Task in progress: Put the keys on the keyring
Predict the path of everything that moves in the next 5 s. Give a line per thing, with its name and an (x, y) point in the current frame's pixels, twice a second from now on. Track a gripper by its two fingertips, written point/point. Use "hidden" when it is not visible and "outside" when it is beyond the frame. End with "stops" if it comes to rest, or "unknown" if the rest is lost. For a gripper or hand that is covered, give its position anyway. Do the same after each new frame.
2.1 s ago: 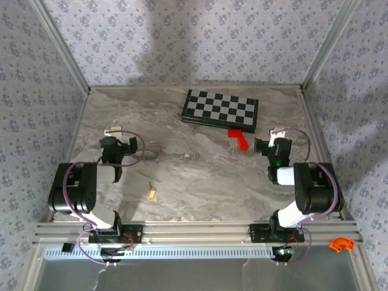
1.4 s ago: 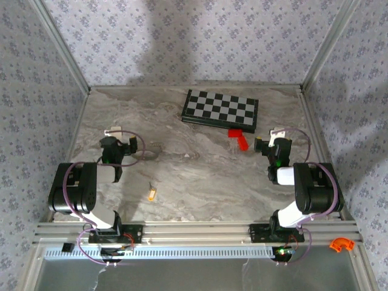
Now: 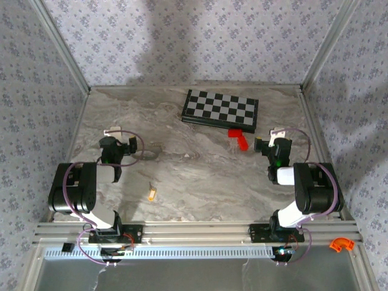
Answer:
large metal keyring: (147, 152) (147, 152) (147, 152) (147, 152) (147, 152) (147, 152) (147, 152) (147, 152) (153, 152) (162, 157) (169, 164)
robot's left gripper: (109, 139)/(130, 137) (109, 139)/(130, 137) (110, 140)/(130, 138) (115, 131)/(137, 129) (142, 146)/(162, 145) (156, 153)/(168, 154) (159, 146)/(168, 148) (160, 146)/(165, 148) (164, 147)/(167, 148) (172, 154)/(175, 155) (178, 162)/(181, 163)
robot's right gripper: (261, 138)/(281, 139) (261, 138)/(281, 139) (261, 138)/(282, 140) (253, 126)/(276, 128) (230, 147)/(252, 145) (215, 163)/(235, 158) (215, 164)/(235, 158) (217, 163)/(237, 158) (219, 160)/(239, 156) (222, 159)/(241, 155) (224, 161)/(243, 156)

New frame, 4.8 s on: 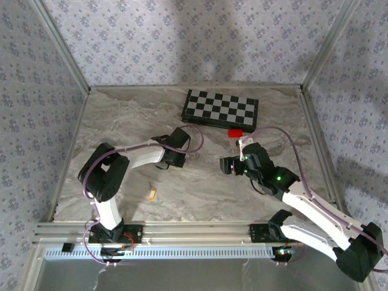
large metal keyring: (166, 162) (173, 168) hidden hidden hidden hidden hidden hidden hidden hidden hidden
robot's left gripper: (175, 160)/(178, 161) (185, 166)/(189, 167) (181, 170)/(189, 172) (179, 163)/(186, 165) (178, 171)/(185, 174) (179, 174)/(185, 176) (180, 174)/(184, 176) (182, 169)/(185, 172) (184, 171)/(186, 172) stops
robot's right gripper: (223, 159)/(242, 155) (225, 162)/(244, 158) (227, 167)/(246, 164) (229, 172)/(248, 169) (221, 176)/(239, 172) (222, 173)/(240, 170) (224, 172)/(240, 169) stops

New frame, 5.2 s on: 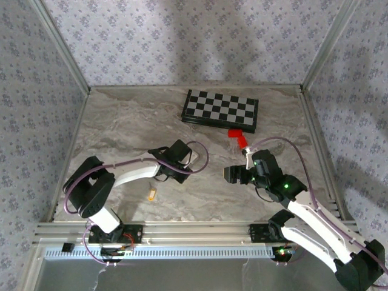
large metal keyring: hidden hidden hidden (200, 185) (203, 186) (206, 187) (207, 189) (205, 190) (206, 193) (209, 196) (205, 196)
robot's left gripper: (185, 173)/(185, 173) (187, 172)/(187, 172) (197, 172)/(197, 172) (202, 180)/(202, 180) (203, 182)/(203, 182) (207, 180)/(207, 180) (208, 179)/(208, 179) (208, 181)/(208, 181) (205, 181)/(205, 181) (205, 184)/(205, 184) (206, 186)/(206, 186)
robot's right gripper: (226, 170)/(242, 168) (225, 169)/(240, 166) (214, 178)/(220, 167) (209, 195)/(211, 182) (214, 193)/(215, 183) (219, 190)/(220, 181) (217, 188)/(219, 179) (215, 188)/(217, 179) (213, 189)/(215, 180) (210, 190)/(212, 182) (209, 189)/(210, 184)

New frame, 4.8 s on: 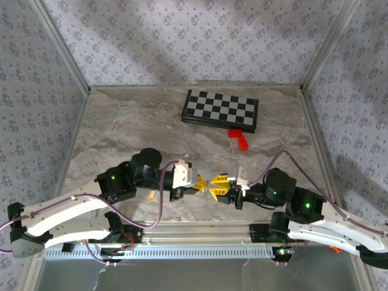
large metal keyring: (206, 195) (204, 196) (207, 197) (212, 201) (213, 200) (212, 199) (212, 199) (212, 200) (212, 201) (214, 195) (211, 193)
robot's left gripper: (205, 185)/(205, 185) (206, 186)/(206, 186) (198, 178)/(199, 187) (203, 178)/(203, 188) (210, 184)/(209, 193) (213, 187)/(213, 187) (213, 176)/(213, 176) (207, 182)/(207, 182) (209, 184)/(209, 184) (209, 182)/(209, 186) (207, 174)/(208, 183)
robot's right gripper: (209, 190)/(211, 183) (209, 188)/(209, 186) (211, 188)/(212, 188) (215, 190)/(215, 190) (215, 189)/(215, 189) (214, 189)/(214, 189) (216, 186)/(220, 172) (213, 186)/(217, 176) (211, 186)/(213, 181) (212, 186)/(212, 185) (213, 185)/(213, 185)

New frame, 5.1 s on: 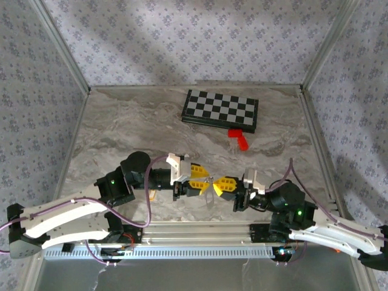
large metal keyring: (210, 193) (210, 193) (210, 194) (207, 198) (210, 199) (214, 196) (214, 195) (211, 198) (210, 200) stops
robot's left gripper: (209, 175)/(209, 183) (213, 178)/(213, 183) (212, 180)/(212, 180) (209, 184)/(209, 184) (212, 186)/(212, 186) (210, 183)/(210, 189) (209, 180)/(209, 187) (212, 181)/(212, 186) (212, 184)/(212, 184) (210, 182)/(210, 182) (208, 187)/(208, 187)

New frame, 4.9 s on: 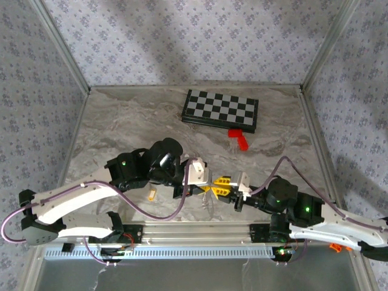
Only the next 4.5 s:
large metal keyring: (209, 203) (210, 201) (209, 198) (214, 198) (215, 197) (216, 198) (216, 199) (212, 204) (210, 203) (207, 203)

